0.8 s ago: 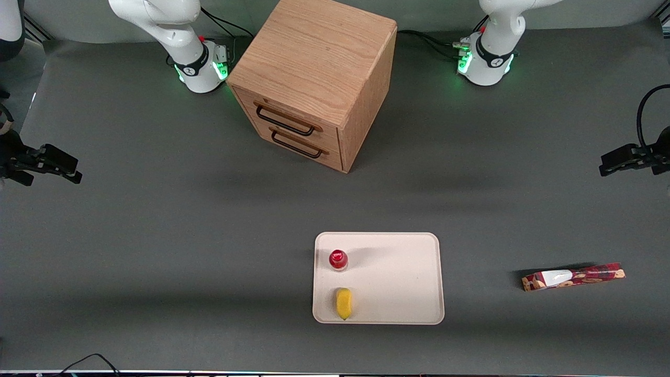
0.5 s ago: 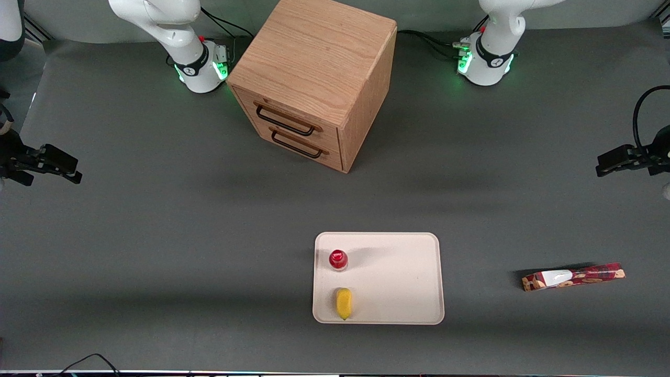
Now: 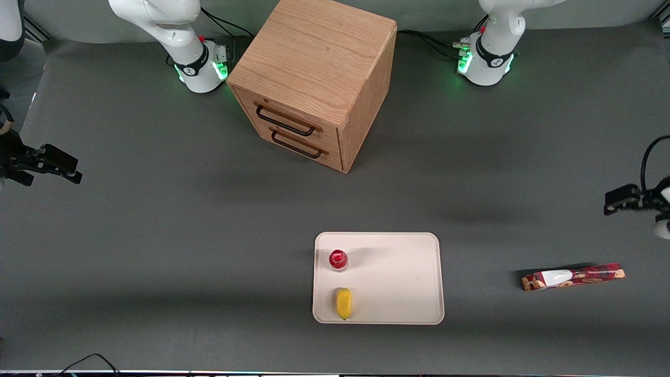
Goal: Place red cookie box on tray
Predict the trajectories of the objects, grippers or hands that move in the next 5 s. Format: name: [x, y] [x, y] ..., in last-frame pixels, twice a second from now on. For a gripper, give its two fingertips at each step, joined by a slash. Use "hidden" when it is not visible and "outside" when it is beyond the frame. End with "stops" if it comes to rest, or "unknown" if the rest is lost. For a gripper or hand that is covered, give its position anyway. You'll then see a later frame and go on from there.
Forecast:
red cookie box: [574, 276] [574, 276] [574, 276] [574, 278] [583, 281] [598, 285] [571, 269] [499, 249] [439, 261] [426, 269] [424, 272]
gripper: [606, 210]/[654, 218] [597, 241]/[636, 265] [588, 257]/[610, 289] [566, 268]/[583, 296] [572, 282]/[575, 288] [589, 288]/[590, 290] [578, 270]/[581, 271] [485, 249]/[487, 250] [433, 262]/[435, 262] [420, 273]/[422, 273] [417, 275]/[435, 275]

